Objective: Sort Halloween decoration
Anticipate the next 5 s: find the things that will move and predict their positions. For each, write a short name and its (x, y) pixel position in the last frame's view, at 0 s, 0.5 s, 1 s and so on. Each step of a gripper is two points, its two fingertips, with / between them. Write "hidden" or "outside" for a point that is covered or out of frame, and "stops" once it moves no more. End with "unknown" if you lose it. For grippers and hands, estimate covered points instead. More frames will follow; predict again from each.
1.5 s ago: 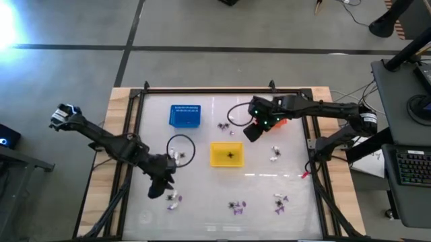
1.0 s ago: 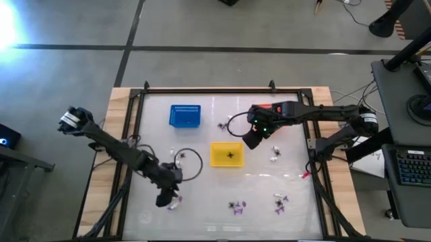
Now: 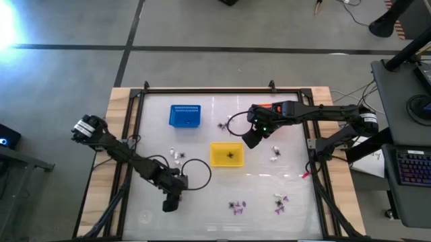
robot's left gripper: (181, 195)/(180, 200) (179, 198)/(179, 199) (180, 195)/(180, 195) (181, 173)/(181, 173) (181, 140)/(181, 140) (176, 115)/(176, 115) (180, 114)/(180, 114) (182, 113)/(183, 115) (181, 109)/(182, 112) (177, 101)/(178, 105) (175, 101)/(176, 105)
robot's right gripper: (250, 139)/(253, 137) (250, 139)/(253, 137) (250, 139)/(253, 137) (250, 141)/(253, 138) (250, 138)/(253, 135) (250, 137)/(253, 135) (252, 131)/(255, 128) (255, 132)/(258, 129) (265, 129)/(269, 127) (270, 131)/(275, 128) (278, 146)/(282, 142)

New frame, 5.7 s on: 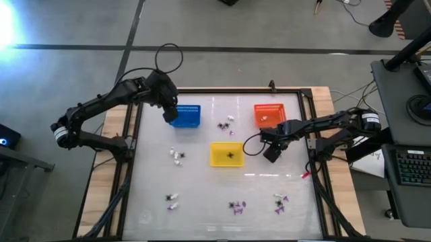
robot's left gripper: (176, 102)/(177, 105) (177, 101)/(178, 104) (177, 101)/(178, 104) (177, 101)/(178, 104) (177, 101)/(178, 104) (177, 101)/(178, 104) (177, 101)/(178, 104) (176, 104)/(178, 108) (182, 123)/(183, 127) (181, 131)/(182, 136) (179, 132)/(179, 137)
robot's right gripper: (274, 150)/(278, 146) (275, 147)/(275, 147) (268, 140)/(268, 140) (268, 121)/(268, 121) (274, 113)/(274, 113) (273, 111)/(273, 111) (271, 110)/(274, 108) (271, 109)/(274, 108) (265, 116)/(268, 115) (257, 138)/(260, 136) (242, 160)/(245, 157)

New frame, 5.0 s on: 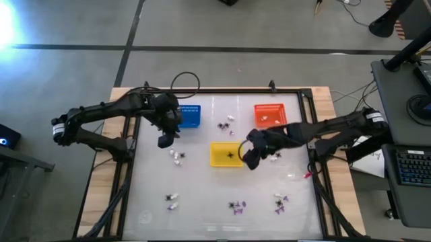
robot's right gripper: (242, 160)/(245, 157) (235, 184)/(238, 179) (232, 199)/(234, 192) (230, 206)/(231, 199) (231, 208)/(233, 201) (232, 207)/(234, 202) (233, 206)/(233, 206) (228, 201)/(228, 201) (224, 184)/(224, 184) (222, 158)/(222, 158) (226, 155)/(226, 154)

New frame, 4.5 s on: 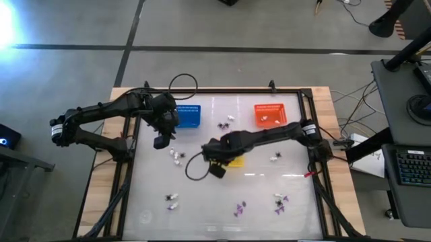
robot's left gripper: (175, 134)/(174, 138) (175, 134)/(174, 138) (174, 134)/(174, 138) (173, 135)/(172, 139) (163, 145)/(163, 149) (166, 146)/(166, 150) (175, 155)/(174, 159) (179, 157)/(177, 163) (177, 160)/(176, 165) stops
robot's right gripper: (222, 158)/(222, 158) (226, 155)/(226, 154) (225, 156)/(225, 155) (223, 154)/(225, 150) (227, 137)/(230, 132) (240, 131)/(243, 126) (243, 132)/(246, 127) (242, 132)/(246, 127) (242, 135)/(246, 131) stops

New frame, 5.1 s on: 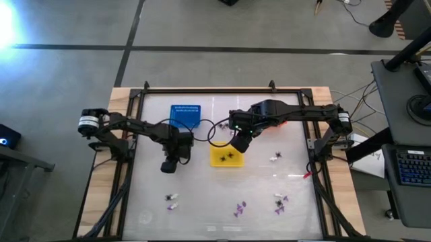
white ghost figure: (178, 163) (181, 160) (187, 151) (196, 139) (198, 136) (198, 136) (199, 135) hidden hidden hidden (229, 124)
robot's left gripper: (176, 162)/(176, 163) (178, 161)/(178, 161) (185, 150)/(185, 150) (194, 139)/(194, 139) (198, 135)/(198, 135) (198, 135)/(198, 135) (200, 134)/(200, 134) (201, 133)/(201, 133) (201, 129)/(201, 130) (197, 126)/(197, 130) (194, 126)/(193, 131)
robot's right gripper: (242, 137)/(246, 132) (242, 137)/(246, 132) (239, 139)/(241, 134) (217, 141)/(217, 135) (206, 141)/(206, 135) (202, 137)/(203, 132) (203, 135)/(203, 130) (203, 132)/(204, 131) (204, 132)/(204, 131) (219, 129)/(219, 128) (237, 122)/(237, 122)

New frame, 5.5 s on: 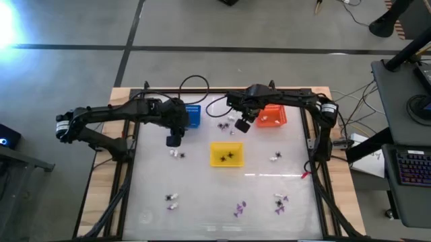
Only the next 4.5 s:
white ghost figure: (240, 116) hidden hidden hidden (262, 121) (262, 121) (262, 121) (262, 121) (262, 121) hidden
robot's left gripper: (187, 124)/(187, 129) (184, 125)/(184, 130) (182, 120)/(183, 125) (181, 121)/(181, 125) (180, 116)/(181, 121) stops
robot's right gripper: (250, 117)/(250, 117) (261, 112)/(261, 112) (266, 120)/(267, 118) (264, 119)/(266, 116) (257, 112)/(259, 110) (246, 113)/(247, 111) (236, 122)/(236, 119) (232, 128)/(233, 126) (232, 132)/(232, 129) (232, 133)/(232, 130)

